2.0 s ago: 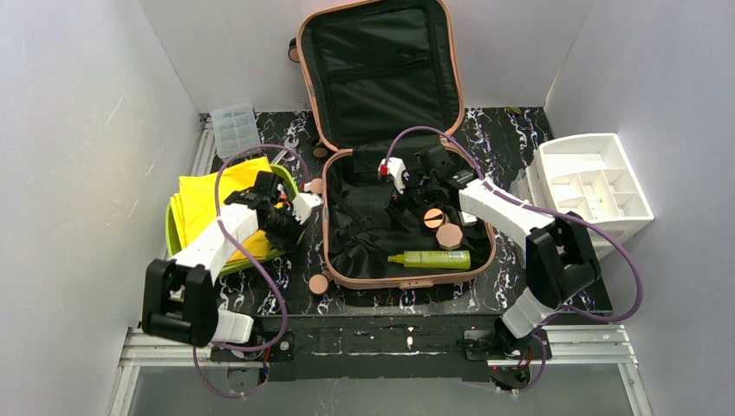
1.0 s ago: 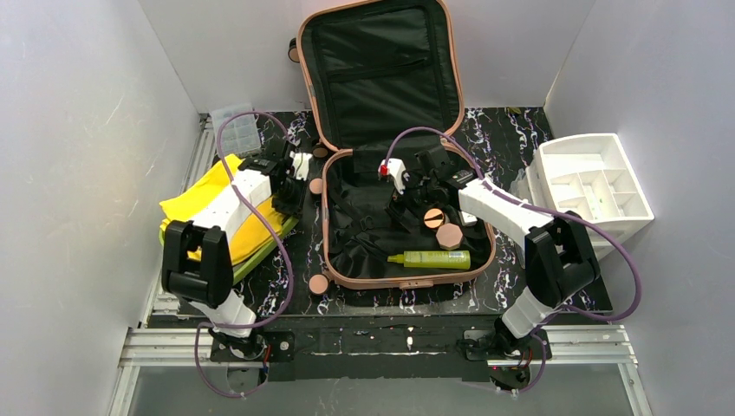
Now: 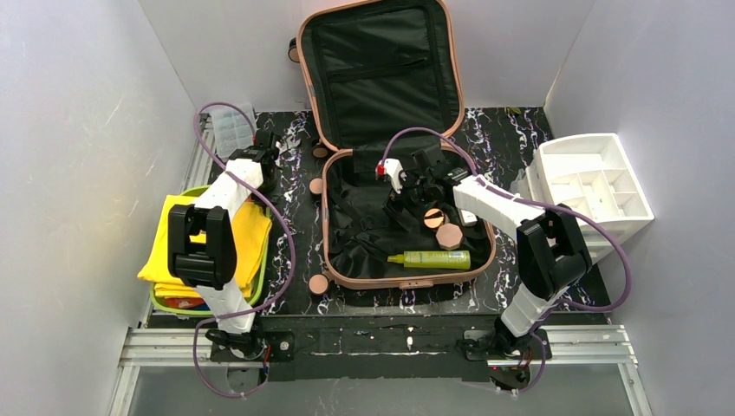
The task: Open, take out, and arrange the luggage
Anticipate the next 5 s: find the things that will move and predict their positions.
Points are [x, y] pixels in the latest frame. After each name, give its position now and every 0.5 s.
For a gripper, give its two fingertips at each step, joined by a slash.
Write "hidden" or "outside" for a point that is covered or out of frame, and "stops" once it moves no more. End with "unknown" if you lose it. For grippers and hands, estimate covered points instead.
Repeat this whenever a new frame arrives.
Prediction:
green basket with yellow folded clothes: [207, 249] [193, 237] [191, 231] stops
pink suitcase with black lining: [394, 147] [394, 147] [394, 147] [394, 147] [394, 147] [394, 147] [386, 147] [371, 150] [367, 152] [365, 153] [360, 158]
robot's left gripper: [265, 205]/[269, 205] [258, 199]/[262, 200] [253, 193]/[256, 194] [241, 174]/[276, 180] [296, 166]/[328, 179] [316, 196]/[325, 200] [301, 195]/[304, 195] [286, 194]/[289, 194] [284, 195]/[287, 195] [282, 195]/[285, 195] [276, 198]/[279, 197]
robot's right gripper: [389, 228]/[399, 204] [389, 228]/[399, 204] [389, 228]/[399, 204] [393, 219]/[403, 193] [436, 195]/[456, 169] [445, 197]/[467, 171] [448, 172]/[475, 149] [443, 98]/[473, 88] [439, 108]/[439, 108] [443, 115]/[444, 114] [439, 123]/[442, 121]

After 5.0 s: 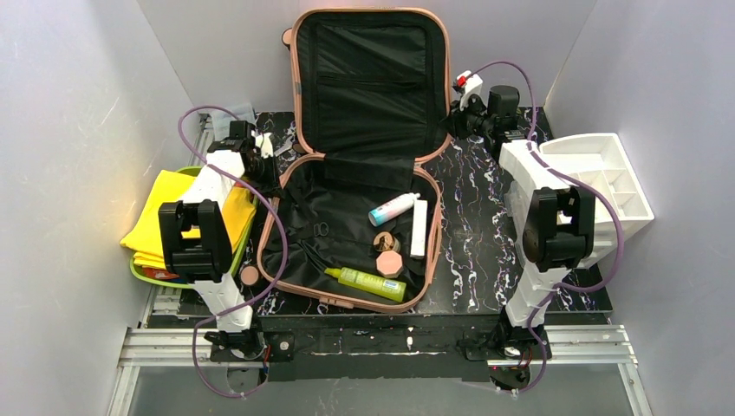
pink suitcase with black lining: [359, 159] [351, 160] [341, 157] stops
white drawer organizer: [579, 200] [579, 200] [579, 200] [579, 200] [579, 200] [579, 199] [578, 196] [576, 192] [530, 160] [510, 148] [495, 139]
robot's left gripper: [278, 197]/[280, 197] [271, 200]/[274, 199] [264, 202]/[267, 201] [263, 202]/[265, 201] [248, 201]/[275, 188] [243, 186]/[273, 177] [247, 190]/[277, 193] [254, 205]/[283, 207] [257, 205]/[285, 207] stops
robot's right gripper: [441, 123]/[444, 121] [430, 123]/[434, 119] [413, 112]/[417, 108] [407, 108]/[411, 105] [394, 127]/[412, 106] [493, 143]/[530, 123] [545, 170]/[585, 158] [526, 171]/[551, 160] [522, 159]/[522, 159] [474, 163]/[474, 163] [454, 159]/[462, 133]

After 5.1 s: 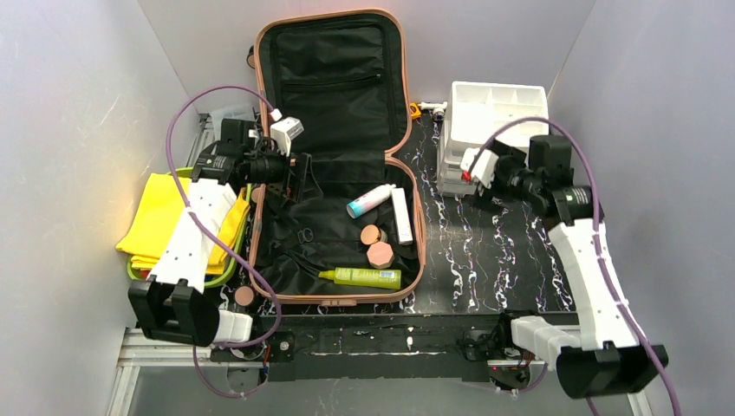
white drawer organizer: [493, 138] [493, 138] [493, 138] [493, 138] [493, 138] [493, 138] [493, 139] [493, 140] [492, 142] [491, 150] [490, 157]
robot's left gripper: [298, 182]/[322, 194] [302, 196]/[324, 208] [302, 200]/[323, 212] [302, 198]/[323, 210] [302, 199]/[323, 211] [301, 199]/[322, 211] [301, 200]/[322, 212] [301, 200]/[322, 212] [300, 200]/[322, 212] [300, 200]/[321, 211] [314, 179]/[336, 192]
robot's right gripper: [475, 194]/[488, 159] [476, 243]/[474, 210] [477, 234]/[479, 204] [475, 216]/[482, 187] [474, 215]/[481, 187] [471, 213]/[478, 185] [471, 212]/[478, 184] [474, 206]/[476, 185] [480, 207]/[480, 197] [484, 222]/[482, 208] [485, 233]/[484, 225]

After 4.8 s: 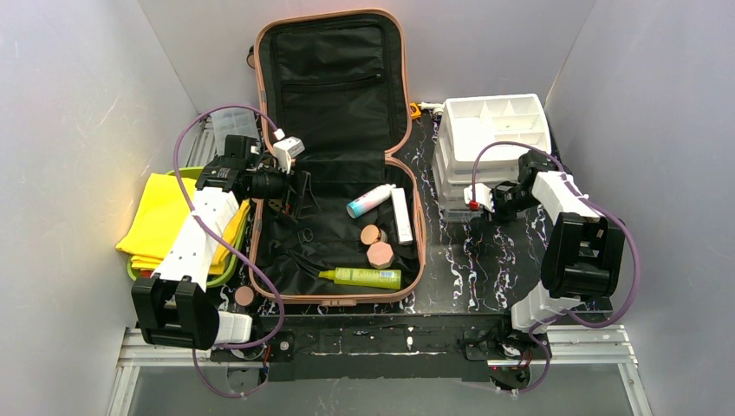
white drawer organizer: [490, 155] [490, 161] [490, 167] [500, 170] [499, 169] [491, 166] stops
robot's left gripper: [300, 200]/[321, 211] [345, 141]/[366, 157] [423, 138]/[448, 150] [432, 141]/[461, 153] [436, 134]/[465, 145] [438, 129]/[466, 143] [432, 131]/[460, 146] [424, 153]/[451, 169] [427, 187]/[445, 199] [440, 190]/[453, 202] [445, 187]/[458, 198]
robot's right gripper: [485, 225]/[483, 213] [485, 233]/[483, 227] [485, 243]/[484, 238] [485, 252]/[484, 247] [485, 247]/[484, 241] [466, 210]/[466, 206] [464, 216]/[463, 202] [479, 226]/[485, 198] [492, 212]/[511, 190] [514, 211]/[525, 190] [514, 210]/[523, 187]

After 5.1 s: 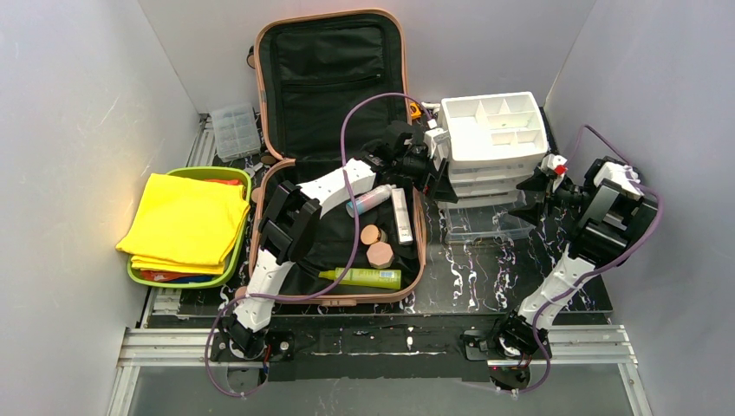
robot's left gripper: [444, 188]/[457, 200] [441, 186]/[456, 199] [440, 183]/[457, 195] [431, 172]/[450, 180] [435, 175]/[452, 185] [432, 177]/[450, 186] [423, 177]/[445, 186] [432, 185]/[453, 193] stops
robot's right gripper: [509, 210]/[516, 187] [511, 213]/[520, 190] [522, 200]/[532, 177] [514, 200]/[523, 176] [514, 208]/[522, 184] [520, 213]/[530, 191] [521, 205]/[532, 183] [513, 212]/[520, 187] [513, 213]/[523, 190] [514, 206]/[521, 181] [512, 210]/[519, 185]

